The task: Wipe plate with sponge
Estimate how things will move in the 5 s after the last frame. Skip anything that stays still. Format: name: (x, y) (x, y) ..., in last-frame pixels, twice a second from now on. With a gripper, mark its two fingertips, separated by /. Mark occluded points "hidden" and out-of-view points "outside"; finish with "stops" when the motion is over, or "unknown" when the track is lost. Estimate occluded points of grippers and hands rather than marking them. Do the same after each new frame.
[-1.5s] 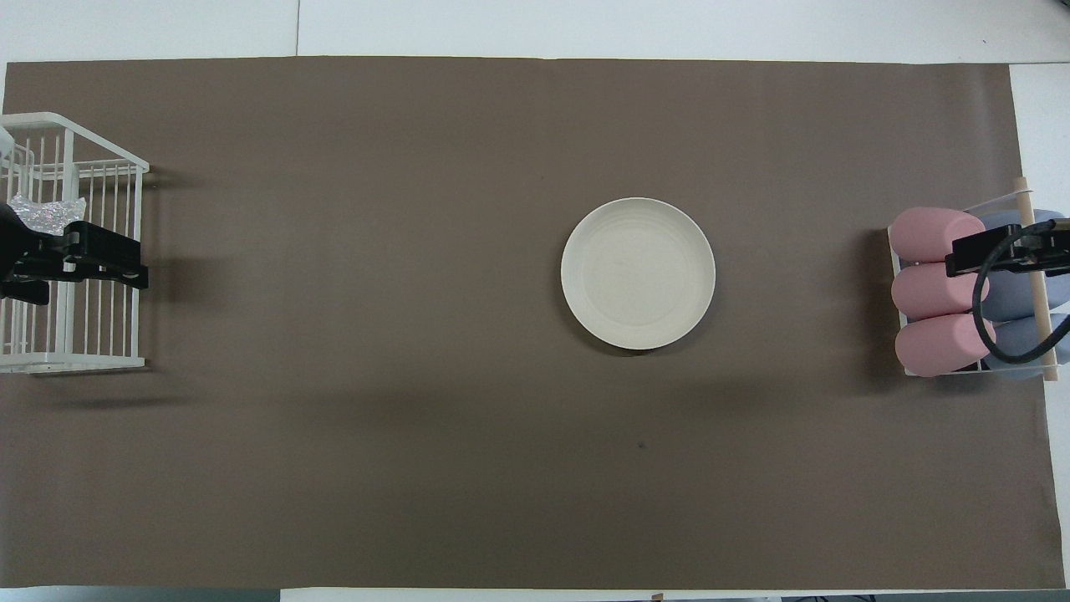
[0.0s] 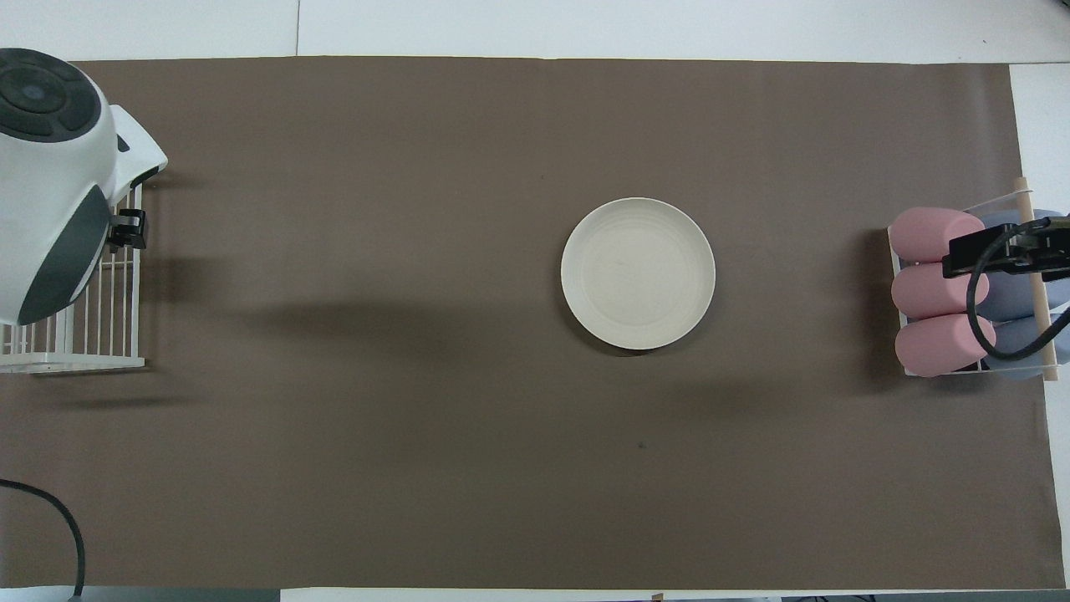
silver mesh sponge: hidden hidden hidden hidden hidden (72, 281) (160, 307) (253, 334) (346, 361) (380, 382) (381, 389)
robot's left gripper: (106, 242)/(6, 229) (102, 235)/(17, 204) (96, 241)/(14, 210) (66, 238)/(31, 225) (45, 226)/(41, 224) (69, 254)/(66, 254) (146, 273)/(144, 274) (269, 272)/(267, 274) (317, 359)/(317, 360) (349, 380)/(348, 380) (352, 386)/(352, 386)
robot's right gripper: (1042, 268)/(947, 265) (991, 297)/(897, 274) (895, 340)/(809, 290) (840, 367)/(773, 294) (759, 395)/(717, 305) (613, 408)/(604, 311) (520, 417)/(531, 323) (462, 451)/(474, 365) (452, 463)/(460, 373) (432, 466)/(434, 379) (421, 472)/(420, 386)

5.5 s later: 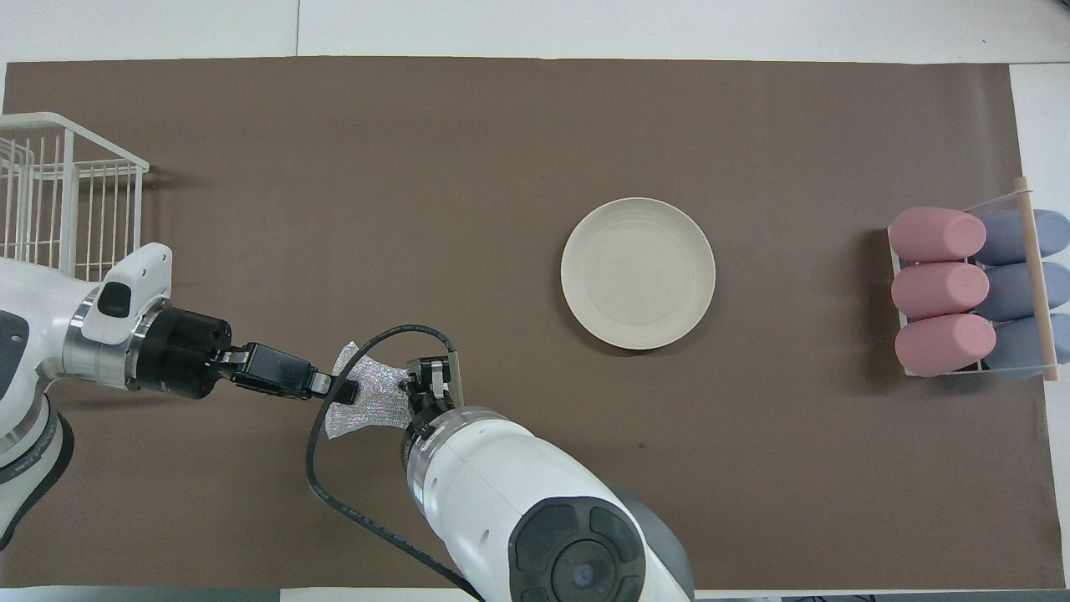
silver mesh sponge: (376, 395) (373, 404) (391, 402) (472, 371) (590, 317) (623, 296) (615, 302) (606, 308) (623, 303) (668, 285) (592, 311)
robot's left gripper: (351, 391)/(351, 391) (352, 397)/(352, 397) (341, 401)/(339, 408) (308, 398)/(289, 402) (239, 377)/(198, 378) (182, 367)/(124, 363) (179, 362)/(119, 360) (179, 359)/(118, 358) (179, 357)/(118, 356) stops
robot's right gripper: (414, 441)/(412, 385) (411, 414)/(410, 405) (418, 412)/(418, 405) (514, 364)/(513, 357) (616, 308)/(613, 303) (643, 287)/(640, 282) (642, 292)/(639, 287) (674, 280)/(671, 276) (623, 298)/(620, 294) (682, 273)/(679, 269) (612, 302)/(609, 297)

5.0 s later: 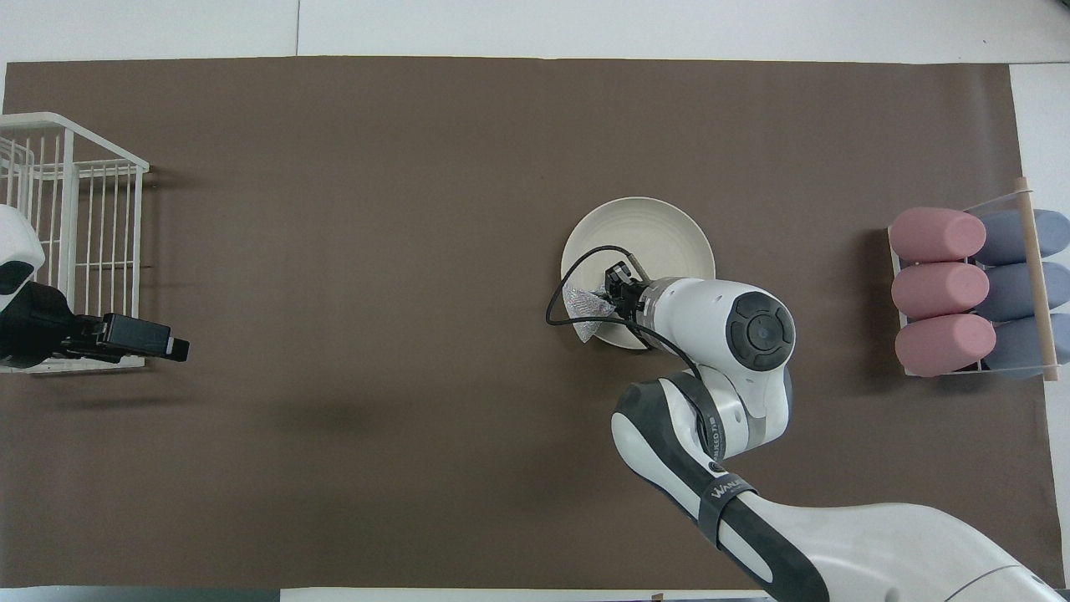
silver mesh sponge: (592, 311) (586, 300) (558, 317) (487, 350) (466, 353) (463, 355) (463, 355) (463, 356) (463, 357) (460, 353) (397, 339)
robot's left gripper: (179, 350)/(117, 353) (185, 345)/(123, 355) (266, 325)/(234, 355) (349, 314)/(345, 359) (400, 296)/(398, 346) (454, 297)/(436, 343) (454, 305)/(437, 341) (448, 332)/(443, 342) (444, 335)/(443, 337) (438, 332)/(437, 335) (375, 317)/(373, 320)
robot's right gripper: (612, 302)/(609, 297) (610, 297)/(607, 291) (597, 309)/(594, 302) (525, 360)/(524, 352) (511, 360)/(510, 351) (509, 362)/(508, 353) (509, 362)/(508, 353) (509, 361)/(508, 353) (507, 366)/(504, 342) (516, 388)/(505, 298) (555, 362)/(521, 277)

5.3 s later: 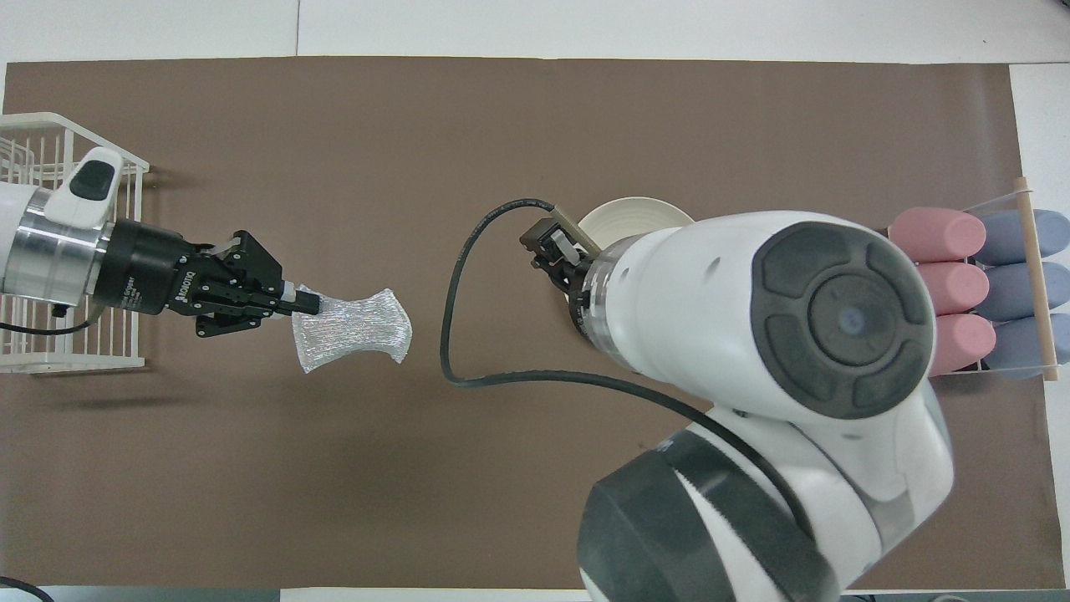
silver mesh sponge: (351, 329) (246, 313) (142, 312) (34, 300) hidden hidden hidden hidden hidden hidden hidden
robot's left gripper: (315, 305)/(313, 307) (207, 288)/(204, 290) (108, 291)/(104, 293) (8, 278)/(3, 280) outside outside (47, 234)/(43, 234) (47, 233)/(43, 234) (84, 229)/(13, 231) (100, 213)/(9, 226) (104, 205)/(13, 233)
robot's right gripper: (602, 329)/(543, 261) (723, 296)/(637, 272) (784, 289)/(694, 283) (879, 263)/(791, 257) (1016, 274)/(920, 275) outside/(983, 283) stops

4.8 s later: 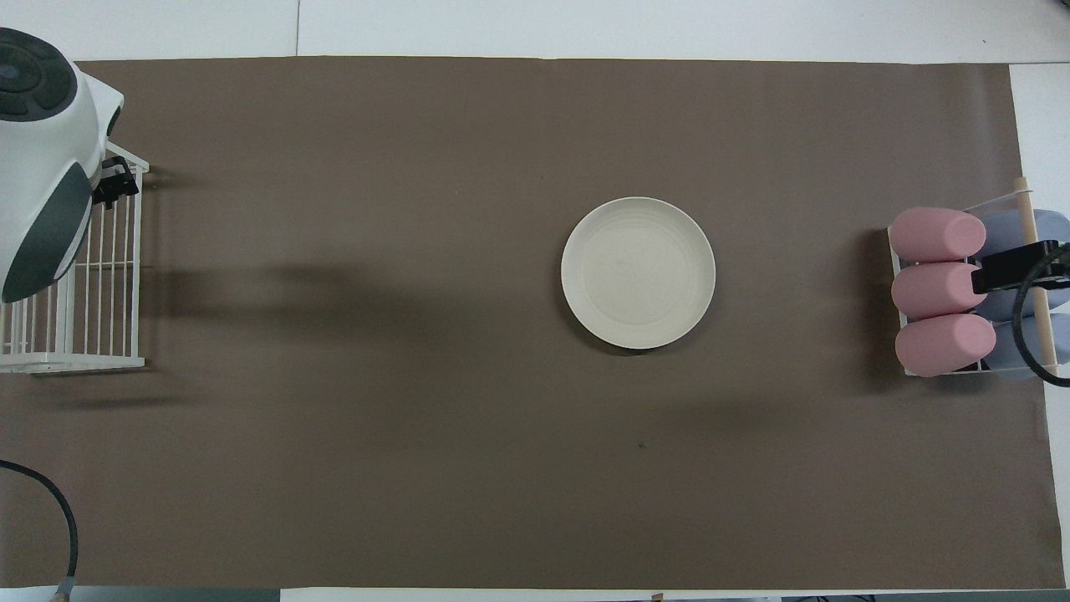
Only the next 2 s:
robot's left gripper: (97, 201)/(4, 224) (102, 230)/(10, 263) (123, 296)/(31, 325) (133, 281)/(42, 306) (130, 284)/(37, 299)

